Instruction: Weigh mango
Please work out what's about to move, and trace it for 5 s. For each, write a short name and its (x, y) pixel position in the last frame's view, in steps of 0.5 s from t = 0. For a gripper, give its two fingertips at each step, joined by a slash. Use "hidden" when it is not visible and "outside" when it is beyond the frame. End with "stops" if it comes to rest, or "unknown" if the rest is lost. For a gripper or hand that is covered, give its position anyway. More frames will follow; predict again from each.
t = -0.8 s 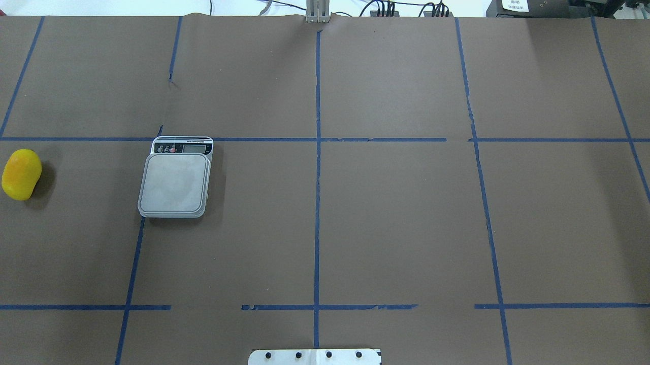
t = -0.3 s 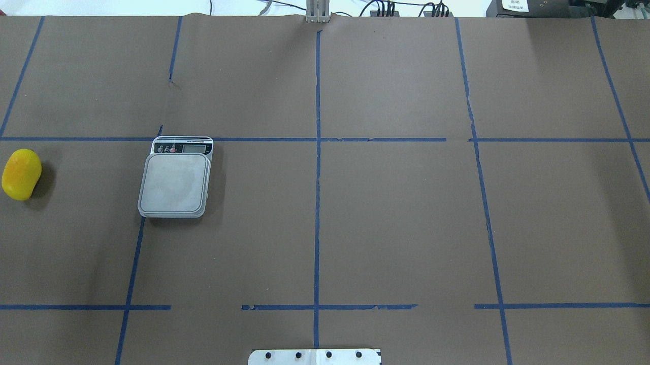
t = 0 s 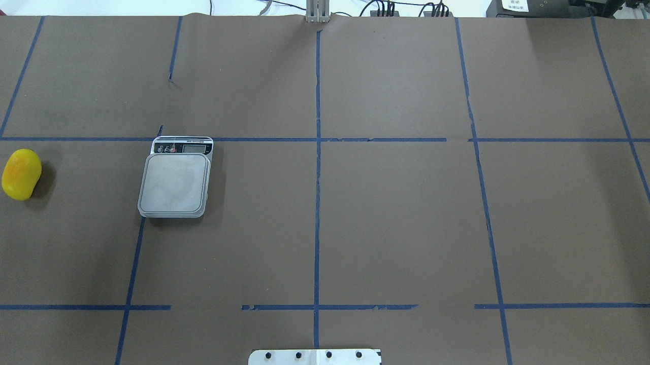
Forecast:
yellow mango: (21, 173) (21, 173) (21, 173) (21, 173) (22, 165) (25, 139) (68, 146) (113, 154) (158, 162) (166, 163) (167, 163)
robot's left gripper: outside outside/(1, 162) outside/(31, 178) (13, 175)/(44, 179) (20, 172)/(42, 175) (25, 143)/(51, 143) (117, 160)/(142, 155) (159, 174)/(182, 170) (159, 170)/(184, 167) (90, 122)/(130, 123) outside

